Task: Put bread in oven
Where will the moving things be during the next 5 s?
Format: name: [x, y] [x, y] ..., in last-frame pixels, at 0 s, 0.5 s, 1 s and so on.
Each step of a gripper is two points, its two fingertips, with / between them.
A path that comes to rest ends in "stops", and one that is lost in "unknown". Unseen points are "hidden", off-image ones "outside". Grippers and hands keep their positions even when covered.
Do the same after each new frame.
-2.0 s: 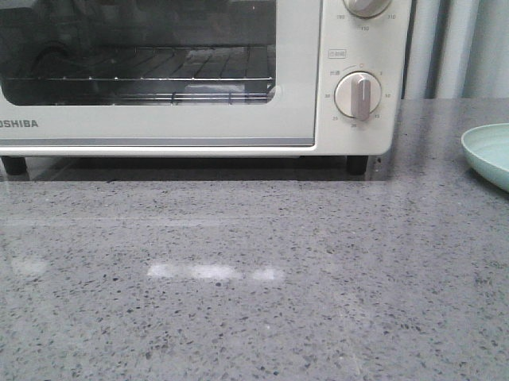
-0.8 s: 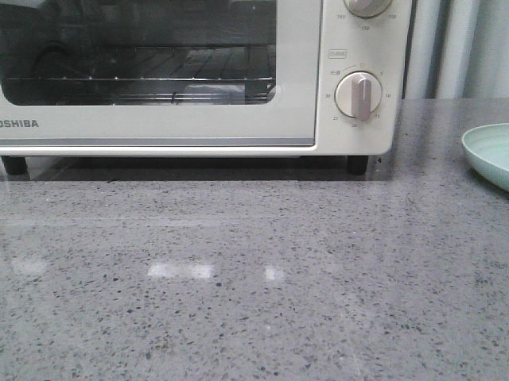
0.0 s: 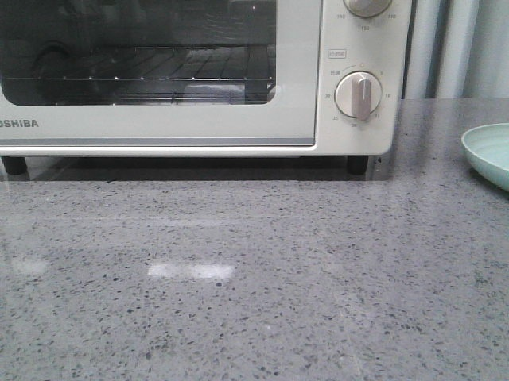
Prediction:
oven door with glass window: [157, 71] [157, 71] [157, 71] [157, 71] [157, 71] [157, 71] [161, 161] [163, 206] stops

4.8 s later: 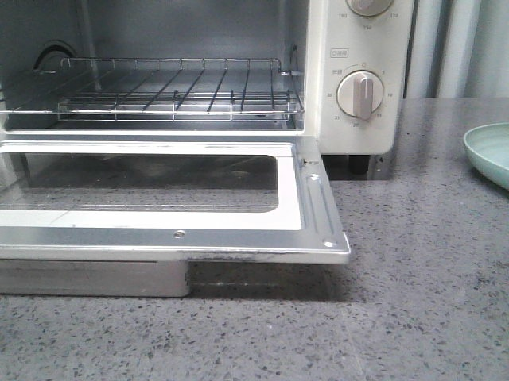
golden croissant: hidden hidden [483, 63] [415, 52] [294, 45] [207, 44] [182, 50] [186, 60] [200, 70] stops
black gripper: outside outside outside [385, 4]/[402, 2] [288, 13]/[306, 8] [203, 23]/[223, 16] [177, 35]/[199, 24] [158, 43]/[193, 17] [138, 48]/[192, 2] outside outside

